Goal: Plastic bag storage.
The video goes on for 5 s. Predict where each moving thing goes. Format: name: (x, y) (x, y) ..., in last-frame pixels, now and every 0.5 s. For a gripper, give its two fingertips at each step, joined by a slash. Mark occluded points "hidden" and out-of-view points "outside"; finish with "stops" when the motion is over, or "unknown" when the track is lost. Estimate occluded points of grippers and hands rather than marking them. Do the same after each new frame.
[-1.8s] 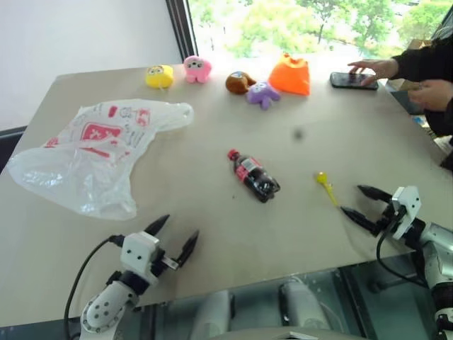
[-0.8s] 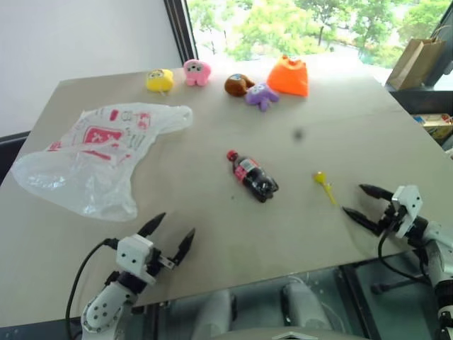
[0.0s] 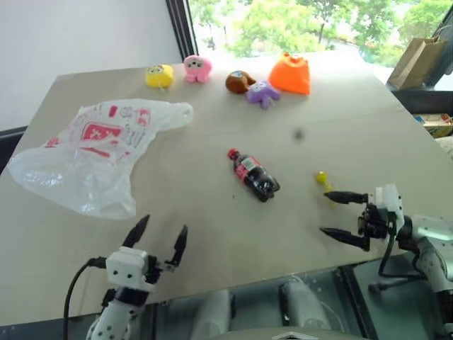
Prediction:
white plastic bag with red print: (96, 154) (99, 151) (99, 151) (100, 149) (101, 147) (108, 137) (173, 122) (205, 133) (207, 130) (216, 108) (226, 110)
small cola bottle: (255, 177) (258, 176) (258, 176) (257, 177) (253, 177) (261, 164) (309, 128) (300, 149) (268, 130) (265, 86) (266, 117)
small yellow spoon: (326, 187) (330, 187) (331, 187) (331, 187) (331, 187) (335, 190) (331, 189) (327, 187) hidden hidden hidden
left gripper: (149, 215)/(185, 225) (126, 202)/(165, 200) (133, 194)/(147, 190) (138, 187)/(143, 185) (140, 185)/(144, 184) (149, 156)/(153, 155) (248, 128)/(251, 129) (236, 147)/(239, 148) (217, 165)/(220, 167) (187, 171)/(190, 173) (170, 147)/(174, 149)
right gripper: (319, 229)/(323, 194) (300, 221)/(305, 183) (287, 199)/(297, 165) (264, 192)/(279, 166) (252, 190)/(268, 172) (258, 175)/(273, 161) (305, 142)/(321, 128) (302, 166)/(316, 146) (268, 144)/(280, 124) (259, 96)/(273, 81) (258, 122)/(271, 108)

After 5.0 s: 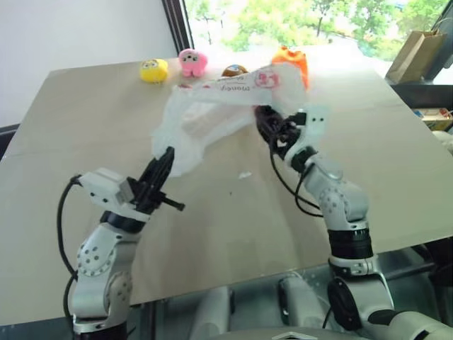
white plastic bag with red print: (226, 110) (234, 118) (238, 120) (239, 121) (239, 121) (239, 122) (242, 122) stops
small cola bottle: (266, 117) (249, 117) (241, 121) (238, 122) (239, 122) (239, 122) stops
small yellow spoon: hidden hidden (321, 177) (315, 177) (305, 176) (294, 175) (296, 175) (295, 176) (295, 173) (262, 152) hidden
left gripper: (170, 147)/(174, 149) (194, 162)/(197, 164) (201, 155)/(205, 157) (202, 152)/(205, 154) (199, 153)/(202, 154) (196, 153)/(199, 154) (197, 154)/(200, 156) (201, 152)/(204, 154) (200, 155)/(203, 156) (198, 158)/(201, 159) (199, 159)/(203, 161)
right gripper: (258, 122)/(271, 108) (241, 124)/(253, 111) (271, 164)/(290, 145) (271, 170)/(289, 150) (250, 152)/(263, 136) (230, 135)/(237, 122) (261, 157)/(277, 144) (279, 175)/(300, 161) (286, 171)/(297, 164) (257, 152)/(262, 148) (232, 156)/(244, 145)

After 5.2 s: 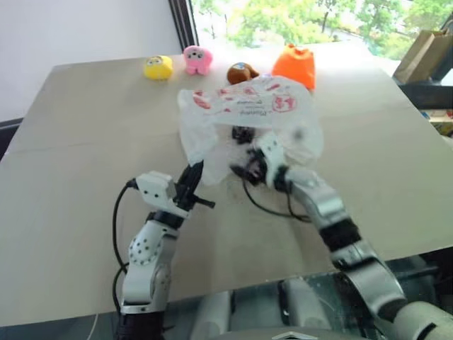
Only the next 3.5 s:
white plastic bag with red print: (246, 125) (243, 120) (243, 115) (244, 110) (223, 46) (226, 48) (225, 55) (232, 65)
small cola bottle: (243, 123) (240, 122) (241, 121) (243, 120) (211, 105) (232, 110) (226, 120) (235, 125)
left gripper: (200, 160)/(204, 161) (197, 146)/(201, 147) (192, 127)/(196, 129) (187, 108)/(191, 110) (119, 0)/(123, 0) (98, 0)/(102, 0) (94, 0)/(100, 0) (142, 190)/(166, 203)
right gripper: (230, 167)/(248, 151) (261, 162)/(272, 148) (286, 136)/(294, 128) (312, 110)/(316, 107) (326, 0)/(331, 0) (331, 0)/(335, 0) (331, 0)/(338, 0) (302, 172)/(317, 154)

